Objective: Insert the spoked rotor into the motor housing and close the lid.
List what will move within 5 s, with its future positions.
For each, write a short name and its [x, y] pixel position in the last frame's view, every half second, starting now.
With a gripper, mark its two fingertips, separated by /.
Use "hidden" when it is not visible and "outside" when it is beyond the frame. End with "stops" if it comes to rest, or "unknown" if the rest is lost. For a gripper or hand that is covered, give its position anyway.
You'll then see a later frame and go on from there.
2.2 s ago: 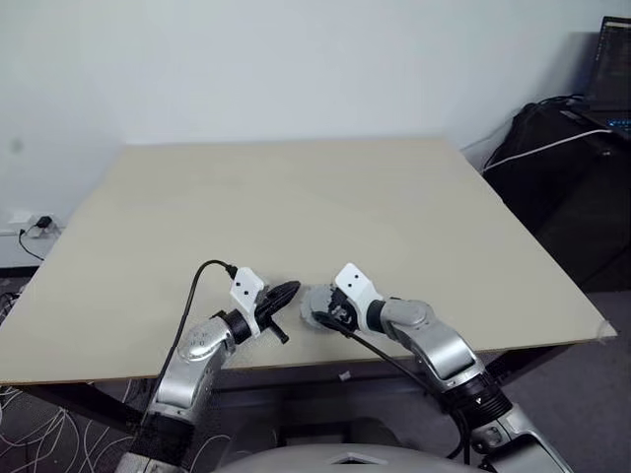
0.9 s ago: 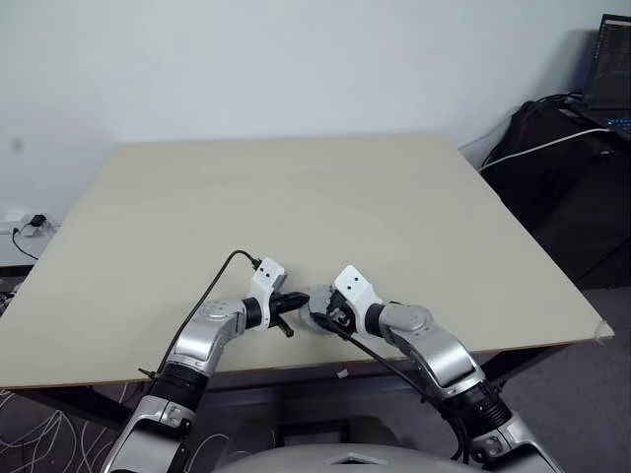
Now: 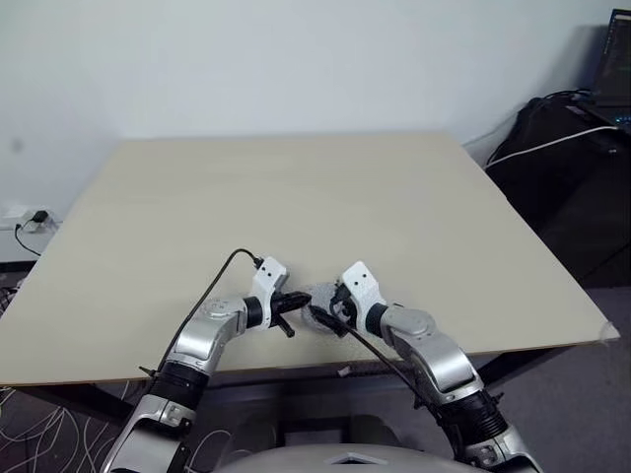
left gripper: [312, 297]/[305, 301] [315, 297]/[308, 301] [315, 298]/[309, 302] [315, 298]/[308, 302] [313, 297]/[306, 302] [307, 297]/[301, 302] [310, 298]/[303, 303] [305, 297]/[299, 302] [305, 296]/[298, 302] [310, 284]/[300, 291] [303, 271]/[292, 281]
right gripper: [308, 305]/[335, 284] [326, 285]/[355, 270] [339, 293]/[362, 293] [332, 304]/[344, 312] [325, 307]/[337, 318] [324, 304]/[337, 321] [318, 310]/[329, 322] [323, 306]/[330, 317] [322, 308]/[330, 319] [323, 306]/[330, 318] [325, 298]/[332, 308]

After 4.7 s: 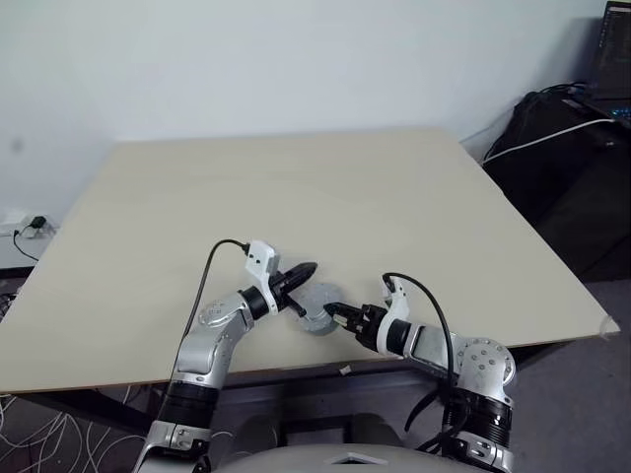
grey round lid: [319, 306] [322, 292] [315, 272] [291, 263] [276, 270] [271, 278] [268, 285] [265, 284] [242, 280] [175, 258] [164, 275]
grey motor housing: [319, 311] [322, 297] [315, 277] [291, 270] [276, 277] [271, 285] [269, 291] [266, 290] [243, 285] [175, 263] [165, 279]
left gripper: [317, 264]/[305, 273] [293, 276]/[283, 286] [275, 290]/[268, 298] [266, 288]/[265, 303] [259, 284]/[263, 301] [258, 281]/[261, 300] [259, 279]/[260, 299] [254, 278]/[255, 298] [230, 273]/[232, 293] [165, 252]/[171, 271] [154, 268]/[162, 285]
right gripper: [323, 306]/[330, 317] [326, 292]/[333, 303] [321, 272]/[327, 284] [299, 264]/[305, 278] [285, 271]/[293, 286] [280, 279]/[289, 293] [278, 282]/[289, 299] [284, 271]/[298, 295] [302, 267]/[315, 287] [314, 274]/[330, 283] [308, 293]/[336, 278]

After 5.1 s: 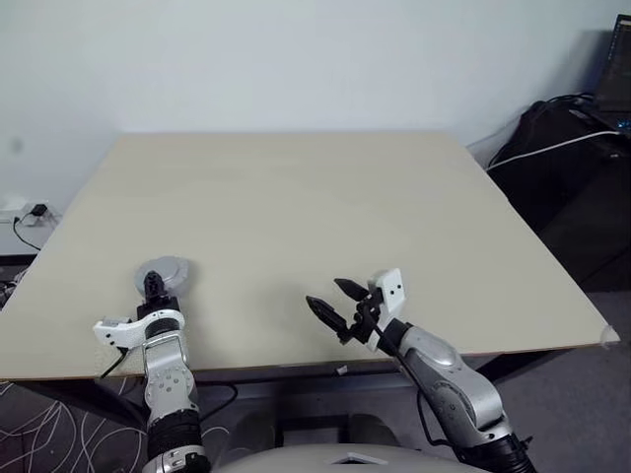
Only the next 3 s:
grey round lid: [163, 277] [162, 285] [164, 292] stops
grey motor housing: [164, 282] [163, 289] [165, 296] stops
left gripper: [152, 271]/[161, 287] [156, 274]/[162, 292] [164, 281]/[168, 300] [228, 278]/[210, 295] [265, 277]/[230, 280] [272, 283]/[231, 277] [270, 287]/[230, 280]
right gripper: [306, 297]/[334, 279] [304, 298]/[333, 281] [302, 300]/[330, 282] [305, 296]/[334, 280] [323, 296]/[355, 280] [342, 299]/[378, 283] [349, 299]/[386, 285]

